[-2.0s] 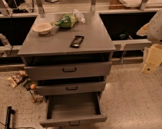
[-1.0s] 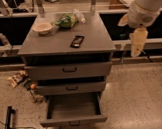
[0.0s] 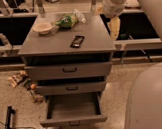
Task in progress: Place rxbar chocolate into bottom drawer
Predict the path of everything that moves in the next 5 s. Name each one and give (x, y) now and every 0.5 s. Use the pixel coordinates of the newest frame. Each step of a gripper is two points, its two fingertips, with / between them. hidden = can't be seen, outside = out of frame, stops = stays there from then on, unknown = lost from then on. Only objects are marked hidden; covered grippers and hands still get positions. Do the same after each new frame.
robot gripper: (95, 15)/(114, 40) (88, 16)/(111, 39) (80, 18)/(108, 38) (73, 21)/(102, 37) (67, 24)/(97, 35) (65, 27)/(94, 36) (66, 30)/(94, 37) (65, 33)/(92, 40) (64, 36)/(90, 42) (63, 37)/(89, 44) (64, 39)/(87, 44)

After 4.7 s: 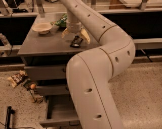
black rxbar chocolate bar: (77, 42) (77, 42) (77, 42) (75, 41) (79, 39) (86, 37) (89, 38) (89, 39) (85, 41) (79, 48) (76, 69)
robot gripper: (62, 38)/(89, 44) (65, 39)/(86, 45) (67, 40)/(85, 45) (68, 40)/(80, 43) (74, 37)/(83, 42) (81, 34)/(89, 40) (84, 33)/(92, 41) (85, 32)/(92, 42) (82, 34)/(87, 45) (78, 41)/(79, 53) (74, 62)/(75, 73)

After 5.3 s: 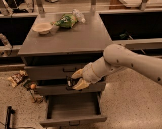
black rxbar chocolate bar: (74, 83) (77, 88) (80, 92) (83, 96) (83, 99) (84, 101) (85, 104) (84, 107) (84, 107) (81, 109) (78, 111)
robot gripper: (72, 77)/(73, 88) (75, 82)/(76, 92) (79, 87)/(79, 97) (81, 91)/(82, 100) (82, 94)/(82, 102) (83, 97)/(83, 105) (84, 100)/(84, 108) (84, 102)/(84, 110) (82, 103)/(83, 110) (82, 104)/(82, 111) (83, 104)/(83, 108)

